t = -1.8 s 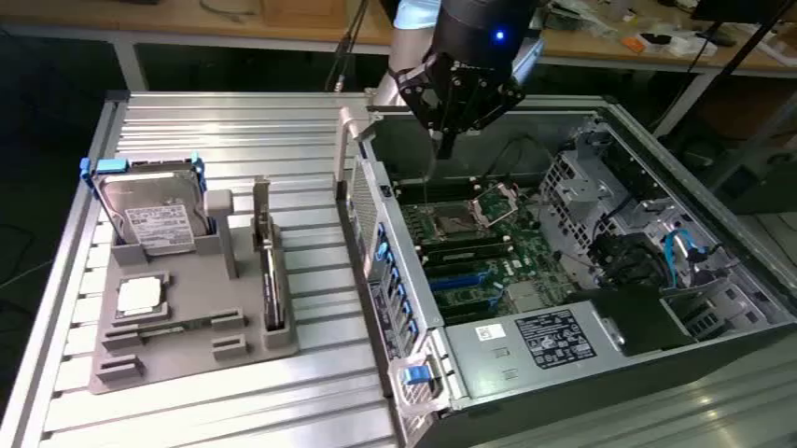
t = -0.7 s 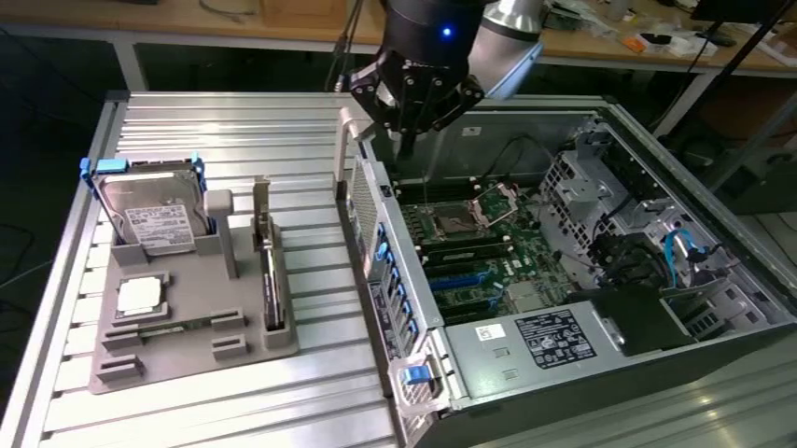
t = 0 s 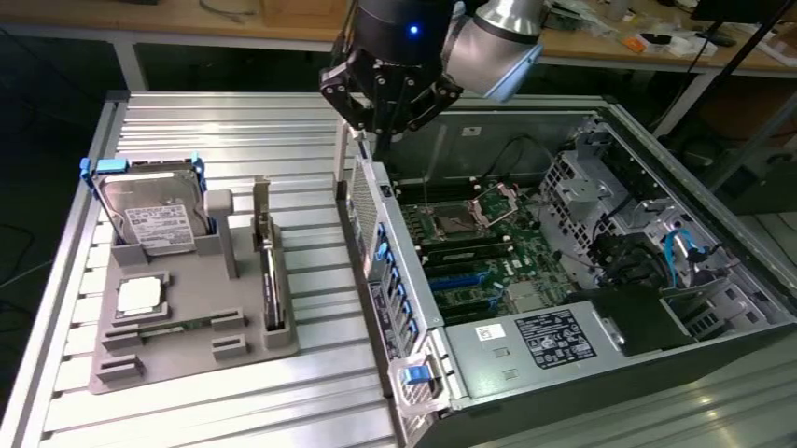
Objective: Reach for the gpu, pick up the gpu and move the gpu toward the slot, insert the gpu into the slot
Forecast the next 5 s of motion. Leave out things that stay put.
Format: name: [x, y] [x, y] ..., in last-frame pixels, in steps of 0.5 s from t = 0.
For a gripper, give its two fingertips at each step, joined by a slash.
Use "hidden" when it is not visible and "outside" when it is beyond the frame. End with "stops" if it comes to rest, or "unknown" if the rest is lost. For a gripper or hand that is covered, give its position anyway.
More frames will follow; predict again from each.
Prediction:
gripper: [381, 152]/[380, 152] [360, 153]/[359, 153] [343, 154]/[342, 154] [294, 157]/[293, 157] [272, 158]/[272, 158] [254, 159]/[253, 159] [237, 160]/[236, 160] [236, 160]/[235, 160] [238, 160]/[233, 161] [240, 160]/[231, 160] [247, 160]/[224, 160]

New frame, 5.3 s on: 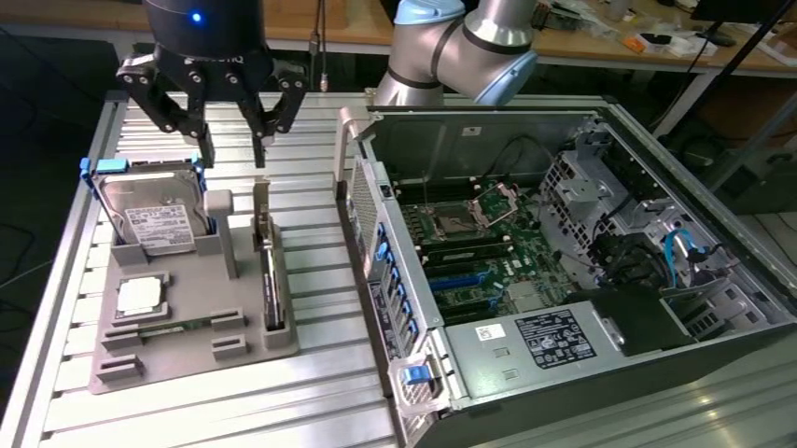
gripper: [255, 160]/[215, 161] [262, 161]/[205, 165] [262, 165]/[205, 170] [261, 169]/[205, 176] [261, 172]/[205, 181] [262, 177]/[207, 185] [263, 183]/[208, 188] [263, 189]/[209, 194] [264, 196]/[211, 201] [266, 207]/[213, 212] [271, 213]/[219, 219]

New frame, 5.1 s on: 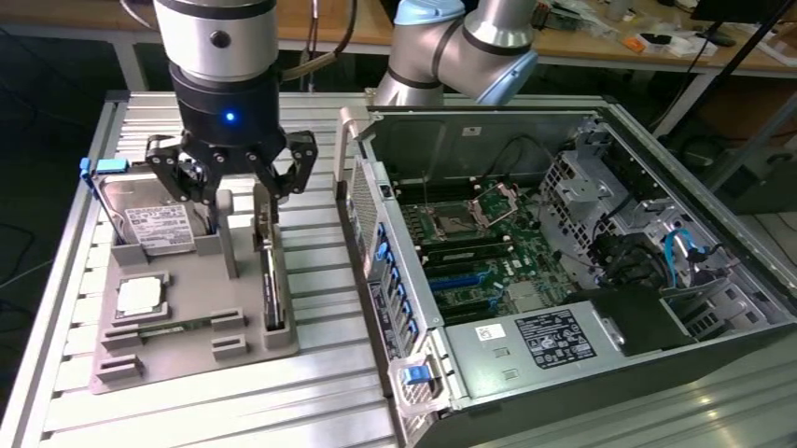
gripper: [272, 215]/[220, 220] [279, 220]/[229, 225] [282, 226]/[232, 232] [283, 232]/[234, 237] [285, 239]/[237, 244] [286, 245]/[239, 249] [287, 249]/[240, 253] [287, 254]/[241, 257] [288, 257]/[242, 260] stops

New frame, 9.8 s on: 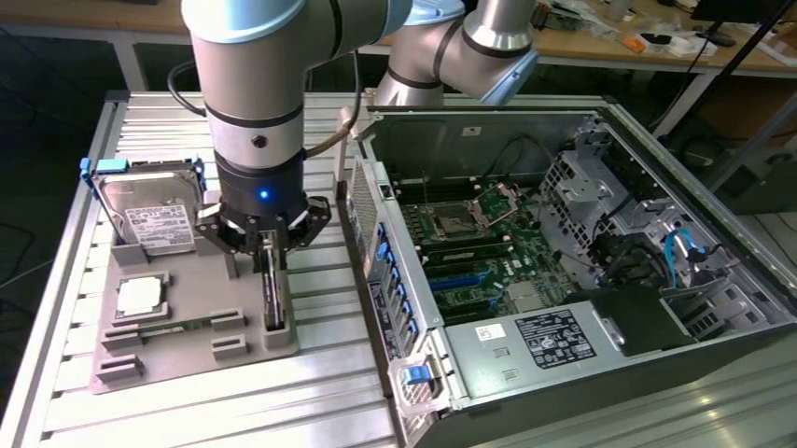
graphics card: [269, 264] [269, 264] [269, 264] [269, 264] [269, 264] [269, 264] [269, 263] [269, 261] [268, 253] [267, 245] [265, 235]
gripper: [283, 260]/[261, 263] [281, 260]/[258, 263] [281, 260]/[258, 263] [281, 260]/[258, 263] [277, 261]/[262, 263] [277, 261]/[262, 263] [277, 261]/[262, 263] [277, 256]/[262, 258] [276, 248]/[260, 250] [275, 240]/[259, 242] [274, 231]/[258, 233]

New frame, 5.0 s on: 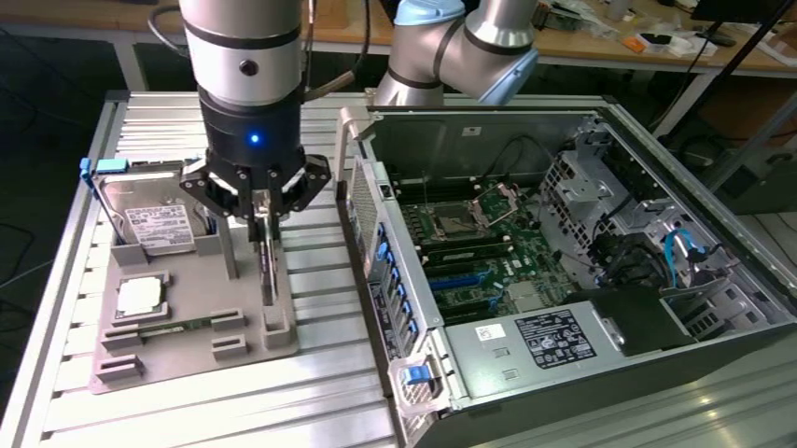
graphics card: [265, 235] [264, 225] [263, 214] [261, 203] [260, 190] [259, 178] [258, 166] [257, 153] [268, 147] [279, 141] [290, 134]
gripper: [274, 231]/[258, 233] [273, 220]/[256, 221] [272, 208]/[254, 210] [270, 196]/[252, 198] [269, 184]/[250, 185] [267, 168]/[248, 169] [266, 154]/[246, 155] [265, 139]/[243, 140] [264, 130]/[242, 130] [276, 127]/[255, 128] [296, 126]/[276, 127]

